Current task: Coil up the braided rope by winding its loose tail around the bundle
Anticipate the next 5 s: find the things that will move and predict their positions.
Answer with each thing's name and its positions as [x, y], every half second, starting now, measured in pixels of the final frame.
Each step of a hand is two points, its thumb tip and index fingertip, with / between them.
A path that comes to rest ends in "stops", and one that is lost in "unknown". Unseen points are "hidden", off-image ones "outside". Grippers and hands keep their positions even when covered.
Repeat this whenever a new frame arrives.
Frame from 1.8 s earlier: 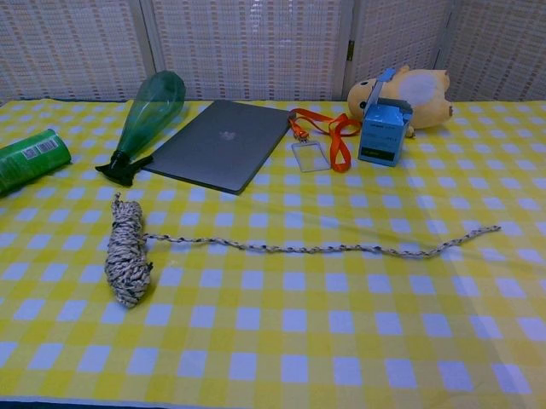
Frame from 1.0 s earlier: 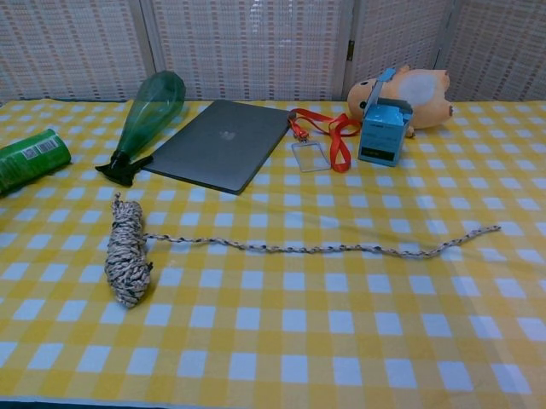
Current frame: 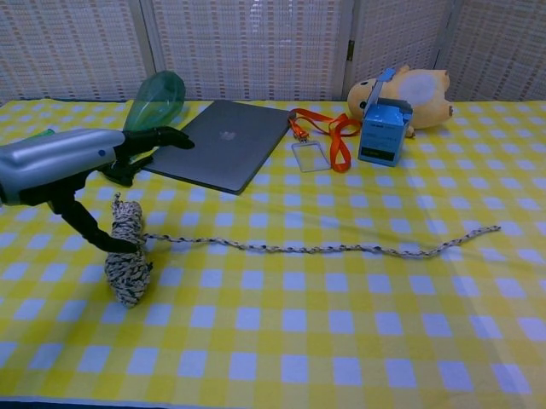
braided rope bundle: [195, 249] [195, 249] [189, 251] [162, 239] [157, 239] [155, 242] [163, 240] [171, 222] [177, 209] stops
left robot hand: [136, 249]/[194, 146] [172, 266]/[216, 175] [151, 264]/[187, 179] [86, 254]/[111, 169] [71, 249]/[89, 210] [67, 256]/[78, 225] [82, 247]/[86, 219] [106, 223]/[102, 193] [122, 208]/[118, 175] [123, 207]/[119, 175] [120, 208]/[115, 176]
right robot hand: outside outside outside outside outside outside outside outside [452, 232]/[423, 208] [425, 243]/[402, 224] [388, 259]/[374, 247]

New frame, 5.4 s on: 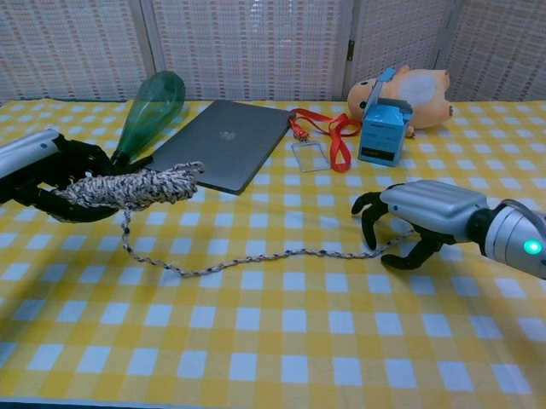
braided rope bundle: [174, 209] [171, 209] [166, 202] [181, 182] [208, 169] [238, 150] [216, 94] [168, 56] [158, 64] [153, 76] [167, 98]
left robot hand: [118, 209]/[113, 176] [115, 209]/[111, 177] [113, 202]/[108, 170] [138, 185]/[130, 154] [179, 179]/[171, 147] [219, 172]/[207, 135] [206, 109]/[187, 81] [161, 42]/[143, 34] [138, 40]/[117, 29] [127, 72]/[102, 45] [148, 123]/[132, 89]
right robot hand: [382, 258]/[373, 249] [378, 256]/[375, 252] [376, 252]/[373, 248] [338, 195]/[334, 192] [276, 118]/[272, 115] [263, 66]/[250, 57] [326, 94]/[308, 82] [338, 157]/[334, 153] [330, 200]/[326, 197] [295, 174]/[290, 170] [218, 66]/[213, 61]

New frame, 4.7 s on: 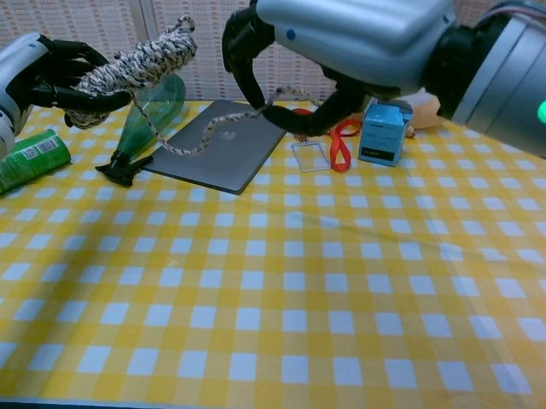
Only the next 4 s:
braided rope bundle: [156, 86] [175, 106] [200, 107] [186, 72] [149, 45] [140, 44] [143, 48] [122, 55] [115, 49]
left robot hand: [131, 98]/[110, 66] [160, 139]/[147, 105] [183, 147]/[171, 102] [169, 105]/[155, 65] [144, 38]/[124, 25] [129, 44]/[104, 28] [123, 55]/[94, 28] [108, 66]/[80, 33] [101, 61]/[73, 26]
right robot hand: [264, 112]/[259, 107] [187, 36]/[183, 31] [219, 20]/[215, 14] [274, 56]/[271, 51] [293, 127]/[289, 123] [293, 153]/[288, 148] [299, 158]/[272, 138] [415, 146]/[371, 50] outside

